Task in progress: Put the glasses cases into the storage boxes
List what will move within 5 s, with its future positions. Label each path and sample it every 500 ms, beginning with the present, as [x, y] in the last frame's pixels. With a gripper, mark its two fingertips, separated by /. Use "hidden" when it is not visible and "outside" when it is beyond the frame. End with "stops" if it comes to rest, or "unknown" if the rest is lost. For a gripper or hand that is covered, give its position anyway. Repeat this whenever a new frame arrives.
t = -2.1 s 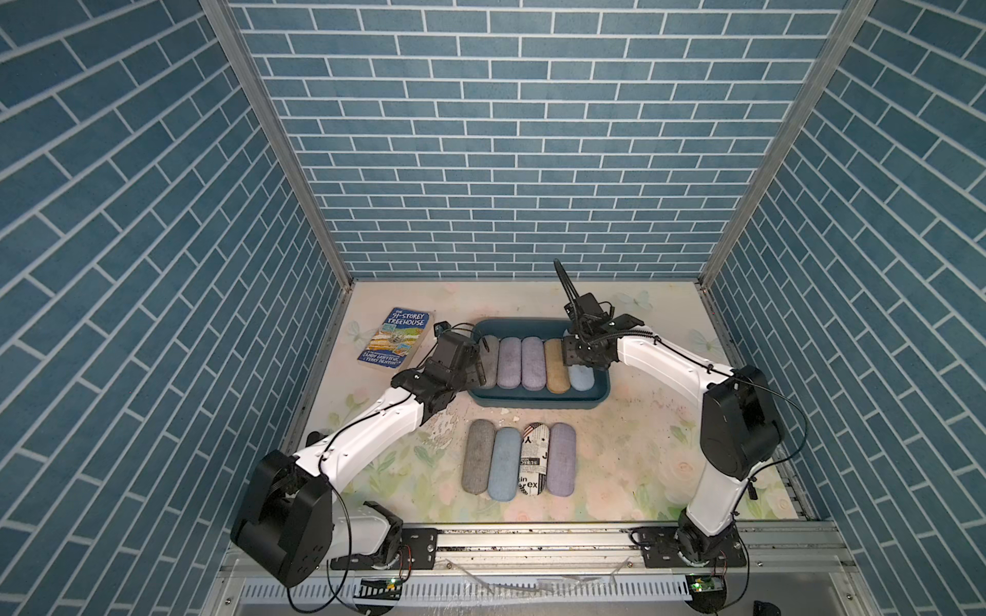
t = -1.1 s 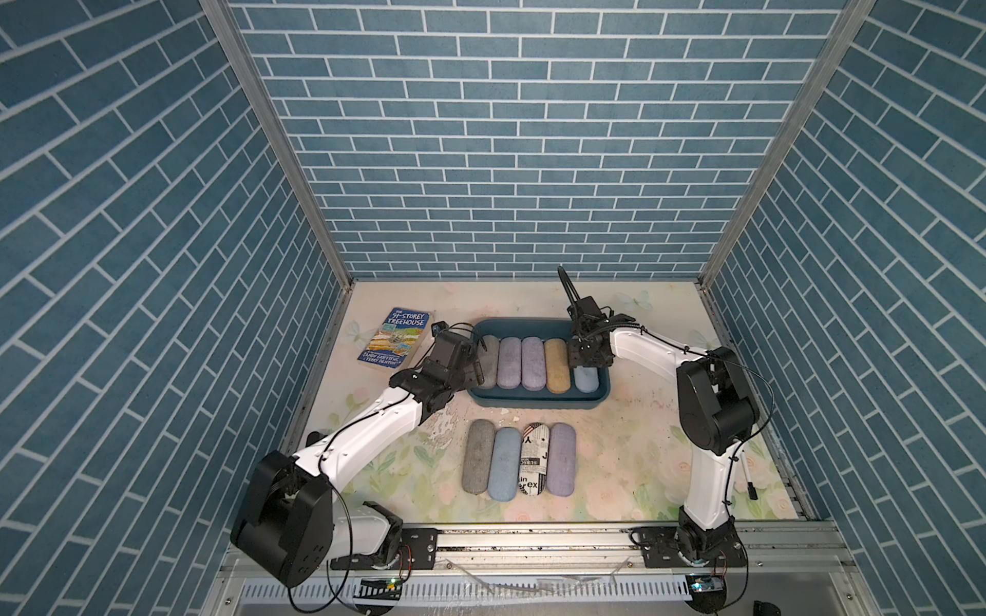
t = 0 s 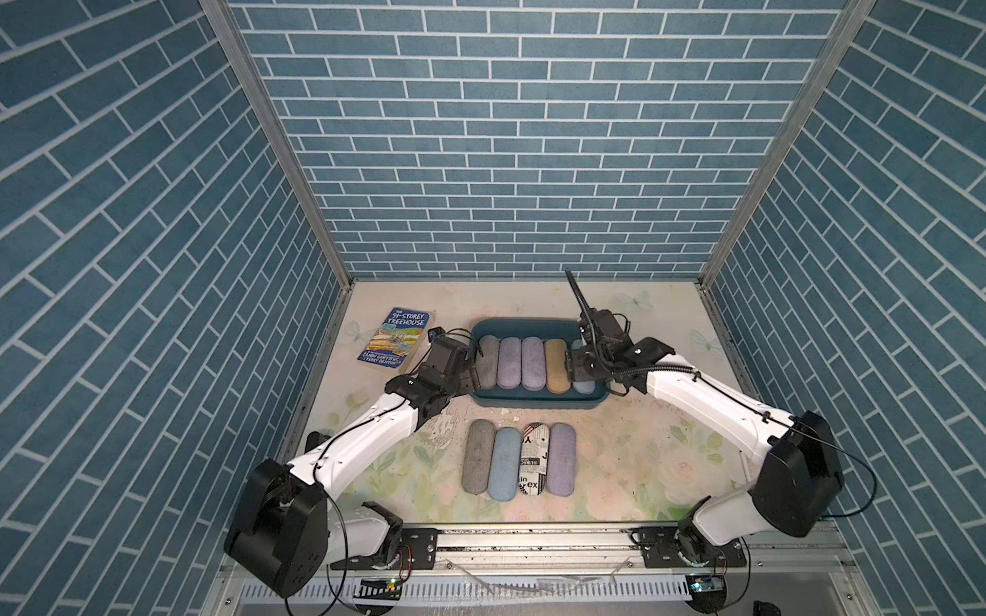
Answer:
purple glasses case: [561, 459] [561, 459] [561, 459] [562, 459] [565, 459] [567, 459] [569, 459] [581, 454] [590, 416] [589, 378] [580, 364]
right gripper: [570, 376]/[601, 374] [560, 434]/[593, 432] [551, 454]/[584, 452] [548, 463]/[582, 461] [549, 464]/[583, 461] [550, 465]/[584, 462] [552, 465]/[585, 462] [564, 464]/[599, 460] [576, 425]/[609, 422] [577, 383]/[606, 381] [568, 368]/[596, 367]

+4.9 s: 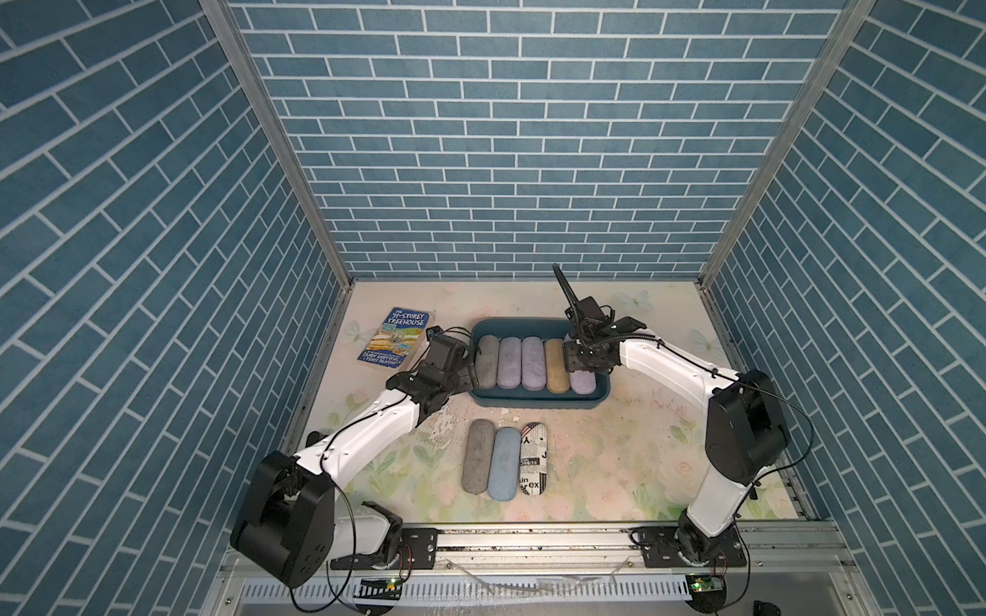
right gripper: [567, 368]/[595, 367] [572, 368]/[599, 367] [572, 365]/[603, 363] [572, 361]/[605, 360] [562, 368]/[597, 366] [540, 442]/[571, 433] [523, 463]/[553, 454] [518, 462]/[549, 452] [519, 467]/[550, 456] stops

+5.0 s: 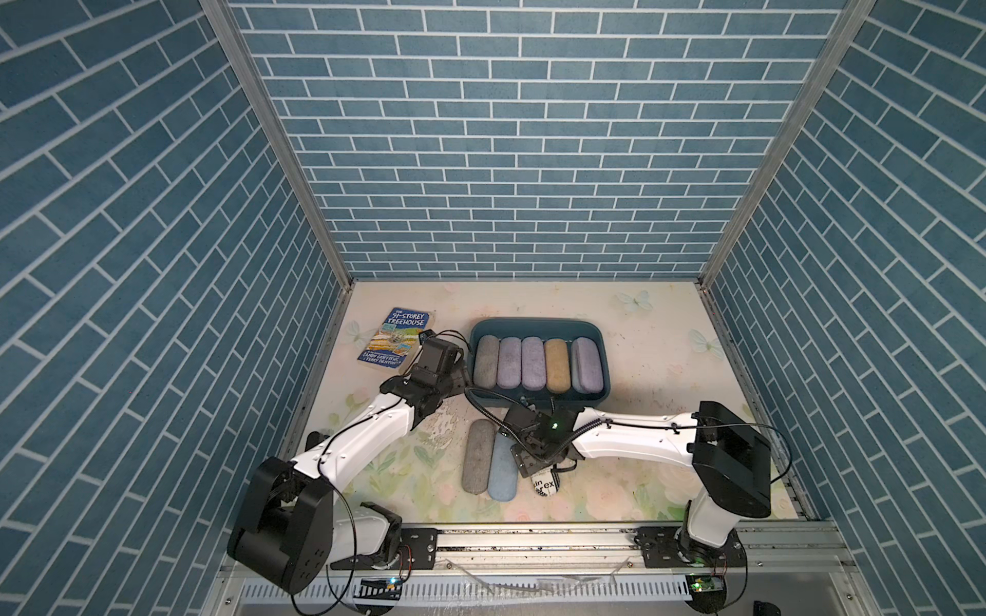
newspaper print glasses case: [538, 459] [538, 460] [548, 460] [566, 410] [556, 369] stops
left gripper: [437, 387]/[464, 390] [437, 387]/[464, 390] [437, 387]/[464, 390] [437, 387]/[464, 390] [439, 383]/[465, 386] [441, 382]/[467, 385] [441, 383]/[467, 386] [445, 404]/[471, 405] [458, 447]/[490, 448] [461, 460]/[493, 461] [462, 464]/[494, 465]
right gripper: [519, 470]/[553, 457] [522, 471]/[553, 457] [534, 471]/[566, 457] [553, 422]/[583, 413] [544, 376]/[572, 372] [545, 373]/[572, 369] [547, 370]/[575, 367] [548, 357]/[580, 355] [570, 366]/[601, 366] [583, 379]/[612, 379] [584, 380]/[613, 380]

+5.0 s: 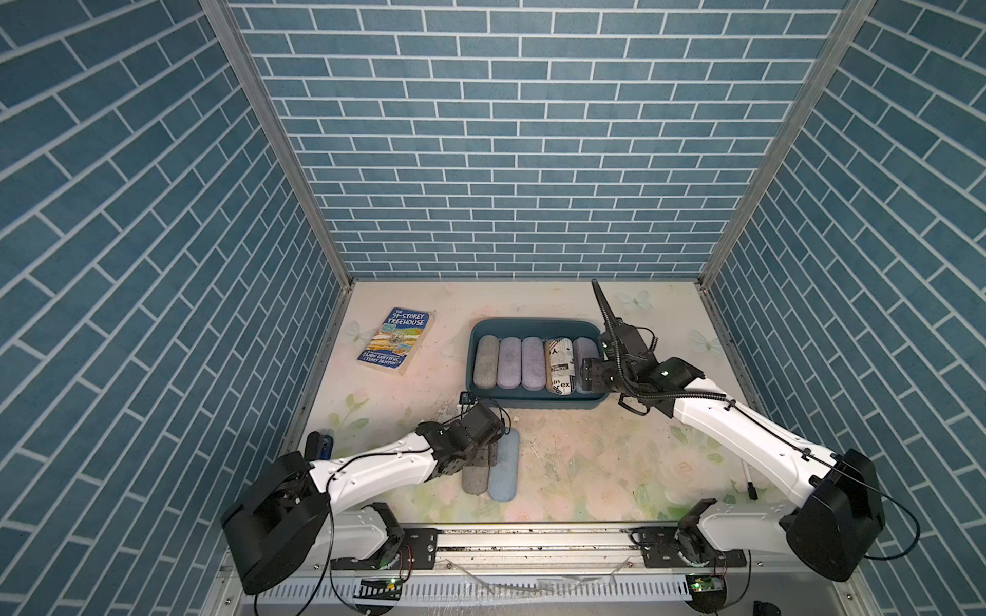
grey glasses case: [478, 456] [475, 457] [475, 457] [475, 457] [475, 457] [475, 457] [490, 407] [519, 363] [532, 362] stops
left gripper: [462, 464]/[495, 465] [458, 464]/[490, 466] [456, 453]/[490, 456] [457, 462]/[492, 465] [458, 468]/[493, 470] [458, 467]/[488, 471] [473, 417]/[507, 422] [504, 367]/[533, 370] [517, 365]/[547, 368] stops
right gripper: [584, 380]/[613, 380] [584, 380]/[613, 380] [584, 380]/[613, 380] [583, 386]/[612, 386] [582, 388]/[612, 388] [582, 388]/[612, 388] [587, 387]/[616, 387] [601, 382]/[629, 383] stops

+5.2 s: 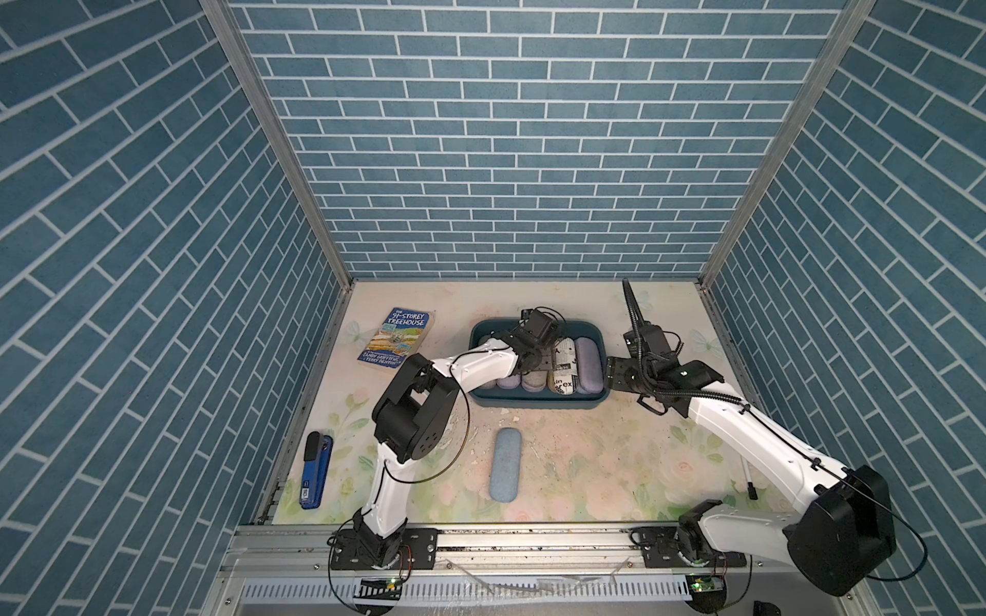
light blue glasses case: [505, 464] [505, 464] [505, 464] [505, 464] [505, 464] [505, 464] [503, 464] [501, 429] [499, 385] [508, 365] [512, 362]
left gripper: [522, 365]/[550, 368] [518, 363]/[552, 368] [504, 403]/[537, 407] [490, 442]/[522, 447] [489, 460]/[522, 465] [490, 470]/[525, 476] [488, 467]/[519, 477] [484, 433]/[517, 442] [482, 389]/[515, 394] [493, 367]/[522, 370] [497, 362]/[527, 365]

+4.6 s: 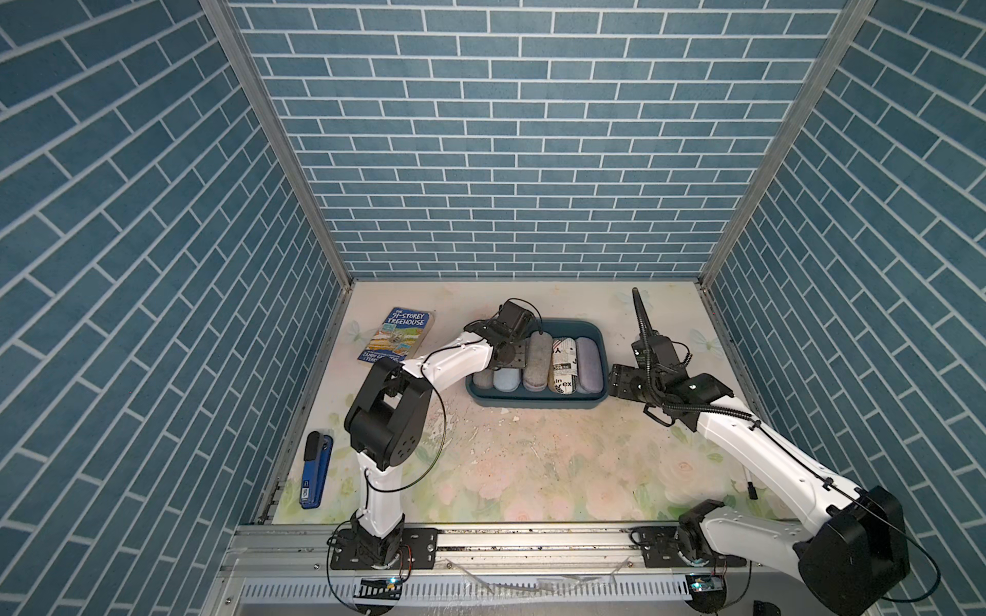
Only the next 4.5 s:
left gripper: [496, 363]/[524, 367] [497, 362]/[528, 365] [496, 352]/[529, 355] [457, 352]/[491, 355] [375, 386]/[425, 384] [362, 390]/[421, 385] [364, 383]/[423, 378] stops
right gripper: [610, 387]/[638, 391] [611, 387]/[639, 391] [612, 387]/[640, 391] [620, 385]/[649, 389] [635, 382]/[668, 388] [650, 382]/[689, 390] [664, 386]/[714, 394] [665, 384]/[719, 393] [658, 379]/[715, 388] [656, 377]/[715, 387]

